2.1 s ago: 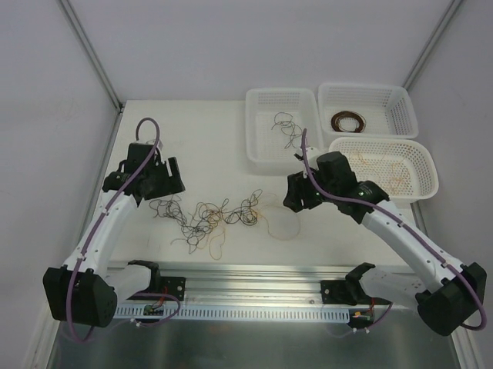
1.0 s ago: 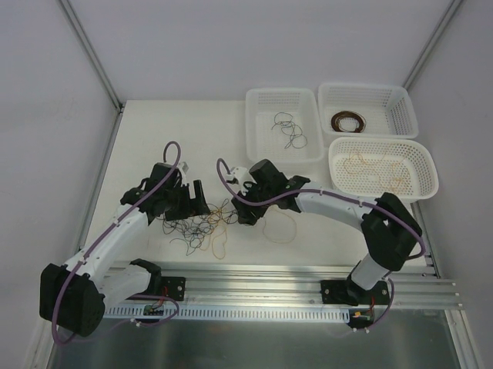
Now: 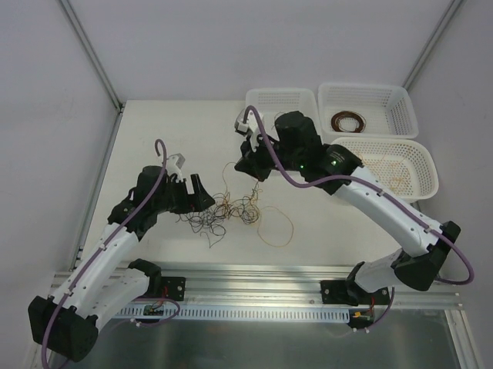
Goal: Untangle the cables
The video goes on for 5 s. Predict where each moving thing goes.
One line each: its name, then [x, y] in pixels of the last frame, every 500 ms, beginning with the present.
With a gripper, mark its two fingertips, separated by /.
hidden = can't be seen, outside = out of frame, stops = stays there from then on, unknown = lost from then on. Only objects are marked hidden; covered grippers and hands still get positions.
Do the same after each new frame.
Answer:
thin orange cable: [240, 190] [244, 184] [250, 169] [254, 158] [255, 160] [256, 161] [259, 164] [264, 158] [289, 144] [332, 131] [356, 141]
thin orange cable: [270, 223] [271, 227] [273, 224] [276, 223] [277, 227] [279, 231] [279, 233] [278, 237] [274, 241] [270, 243] [270, 243]
thin orange cable: [226, 209] [238, 213] [239, 213] [236, 214] [233, 218] [230, 221] [231, 221] [235, 221] [234, 222] [222, 222] [219, 221]
short black cable: [216, 210] [223, 213] [224, 215] [224, 214] [225, 213] [226, 211] [227, 212] [227, 213] [222, 214] [216, 215] [215, 214]
dark looped cable: [243, 208] [246, 212] [248, 209] [252, 206] [259, 206] [265, 206] [265, 209] [261, 213] [251, 221] [240, 225] [239, 223]
long tangled black cable: [203, 223] [210, 222] [214, 224] [215, 227] [214, 228] [213, 229] [210, 229] [207, 227] [202, 224] [195, 223] [194, 224]
robot's left gripper: [194, 202]/[214, 200] [220, 190]/[237, 198] [235, 196]/[242, 197] [209, 201]/[214, 200] [194, 193]/[212, 186] [224, 194]/[244, 199] [264, 182]/[282, 195] [276, 188]/[285, 194] [256, 210]/[262, 212] [231, 206]/[249, 207] [197, 176]/[222, 171]
robot's right gripper: [236, 167]/[236, 167] [241, 159]/[241, 159] [245, 153]/[245, 153] [304, 112]/[304, 112] [284, 124]/[284, 124] [266, 136]/[266, 136] [257, 143]/[257, 143] [261, 143]/[261, 143] [295, 115]/[295, 115] [350, 95]/[350, 95] [387, 104]/[387, 104]

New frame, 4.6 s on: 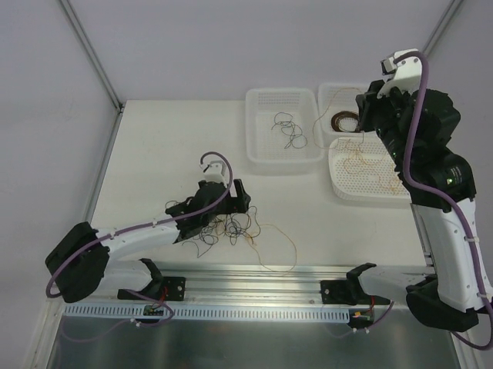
thin orange cable: [342, 128] [362, 145] [369, 163] [371, 171] stops
thin orange cable: [270, 243] [270, 243] [270, 243] [270, 243] [270, 243] [270, 243] [270, 243] [262, 228] [282, 194] [305, 191] [272, 198]
thin orange cable: [220, 221] [219, 220] [218, 220] [218, 220] [218, 220] [218, 220] [218, 220] [218, 220] [216, 216] [214, 211] [223, 216]
short black cable: [216, 215] [215, 214] [215, 213] [215, 213] [215, 213] [215, 213] [215, 213] [214, 215] [206, 213] [200, 207] [204, 208]
dark looped cable: [240, 224] [239, 223] [239, 222] [239, 222] [239, 222] [239, 222] [239, 222] [241, 217] [248, 204] [292, 219] [280, 224]
long tangled black cable: [195, 224] [194, 224] [193, 224] [193, 224] [193, 224] [193, 224] [193, 224] [193, 224] [191, 221] [185, 216] [195, 217]
robot's left gripper: [226, 196]/[249, 196] [186, 172]/[211, 165] [160, 176]/[188, 173] [156, 180]/[184, 177] [164, 183]/[192, 181] [181, 193]/[206, 192] [188, 201]/[212, 199] [194, 213]/[220, 210] [188, 213]/[214, 210] [182, 207]/[207, 201] [215, 191]/[238, 195]
robot's right gripper: [361, 95]/[361, 95] [391, 112]/[391, 112] [377, 150]/[377, 150] [382, 167]/[394, 180] [351, 139]/[375, 150] [273, 221]/[290, 211] [260, 235]/[272, 224] [269, 218]/[269, 218] [297, 183]/[297, 183] [315, 183]/[315, 183] [286, 187]/[286, 187]

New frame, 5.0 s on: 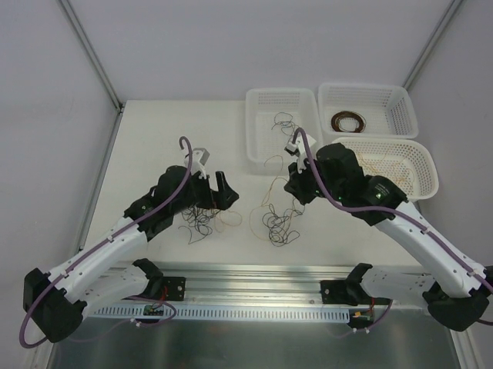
thin orange cable: [272, 198] [265, 197] [261, 188] [254, 180] [300, 164] [342, 147] [367, 159] [369, 171] stops
dark looped cable: [280, 224] [278, 222] [269, 217] [262, 214] stops
robot's left gripper: [215, 191]/[238, 195] [241, 193]/[258, 203] [238, 184]/[238, 184] [192, 172]/[193, 172] [191, 185]/[215, 183] [183, 171]/[212, 173] [168, 177]/[197, 178] [168, 178]/[197, 179] [174, 182]/[201, 183] [178, 187]/[205, 188] [180, 194]/[206, 195]
robot's right gripper: [286, 187]/[286, 187] [272, 186]/[272, 186] [278, 191]/[278, 191] [299, 193]/[299, 193] [316, 163]/[316, 163] [370, 130]/[370, 130] [405, 131]/[405, 131] [382, 157]/[396, 169] [365, 144]/[388, 159] [269, 180]/[287, 172] [232, 209]/[240, 203]

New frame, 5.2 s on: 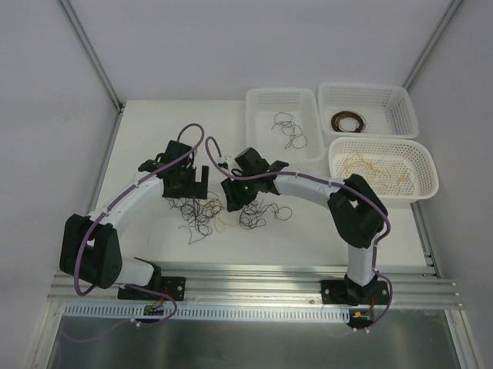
thin orange cable: [220, 214] [220, 213] [221, 202] [235, 169] [269, 149] [318, 137] [305, 154] [304, 148] [357, 143] [370, 165] [372, 171]
short black cable: [208, 204] [208, 204] [210, 204] [216, 199] [223, 196] [258, 194] [310, 216] [298, 210] stops
long tangled black cable: [192, 214] [192, 214] [195, 214] [203, 214] [206, 212] [210, 210] stops
robot's left gripper: [180, 196]/[206, 197] [180, 198]/[206, 200] [180, 200]/[206, 201] [181, 204]/[207, 206] [181, 207]/[207, 209] [176, 208]/[202, 211] [187, 196]/[213, 198] [211, 186]/[236, 192] [185, 166]/[212, 170] [171, 170]/[200, 174] [170, 171]/[199, 175]
robot's right gripper: [229, 210]/[235, 205] [232, 211]/[232, 211] [233, 193]/[233, 193] [241, 167]/[241, 167] [283, 141]/[283, 141] [361, 117]/[361, 117] [315, 147]/[315, 147] [331, 126]/[331, 126] [395, 109]/[395, 109] [393, 137]/[393, 137] [387, 159]/[405, 172]

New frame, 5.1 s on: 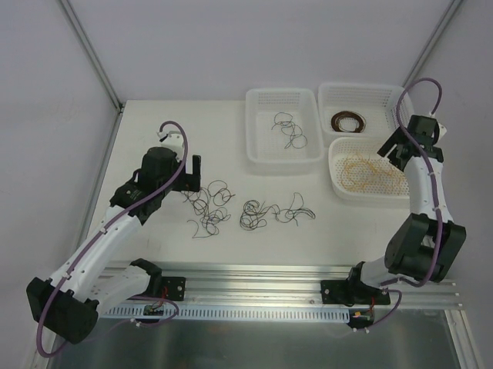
short black cable: [298, 210] [298, 210] [298, 210] [298, 211] [300, 207] [306, 194] [308, 162] [297, 144] [286, 148] [283, 151] [283, 151]
robot's left gripper: [171, 172]/[200, 176] [172, 173]/[201, 177] [173, 174]/[201, 179] [173, 174]/[202, 179] [174, 175]/[202, 179] [174, 175]/[202, 180] [174, 175]/[202, 180] [174, 175]/[202, 181] [175, 176]/[202, 181] [174, 177]/[202, 182] [151, 183]/[178, 178]
robot's right gripper: [386, 156]/[408, 171] [331, 155]/[359, 158] [293, 210]/[315, 201] [288, 221]/[307, 210] [298, 218]/[299, 217] [307, 190]/[307, 190] [316, 160]/[316, 160] [299, 127]/[299, 127] [280, 136]/[300, 131] [250, 181]/[266, 171] [215, 212]/[224, 204]

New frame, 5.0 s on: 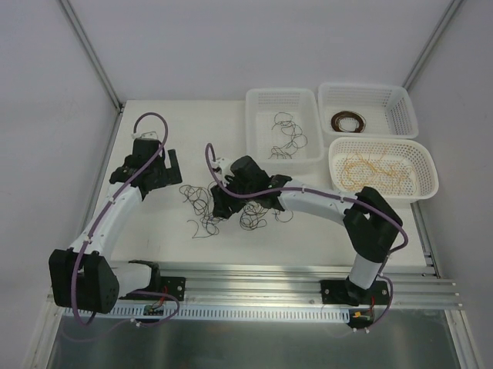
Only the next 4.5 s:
long tangled black cable: [206, 208] [206, 208] [204, 207] [211, 200] [219, 194] [222, 197] [224, 197] [224, 196] [235, 189] [251, 180]
robot's left gripper: [149, 183]/[177, 177] [147, 185]/[174, 177] [149, 185]/[176, 177] [153, 185]/[179, 178] [177, 180]/[200, 176] [213, 184]/[231, 191] [224, 189]/[241, 196] [230, 189]/[241, 190] [224, 193]/[227, 193] [213, 201]/[217, 200]
robot's right gripper: [214, 214]/[222, 206] [204, 226]/[210, 220] [206, 225]/[209, 222] [217, 199]/[217, 199] [234, 183]/[234, 183] [236, 191]/[236, 191] [235, 193]/[235, 193] [234, 194]/[234, 194] [262, 183]/[262, 183] [322, 149]/[322, 149]

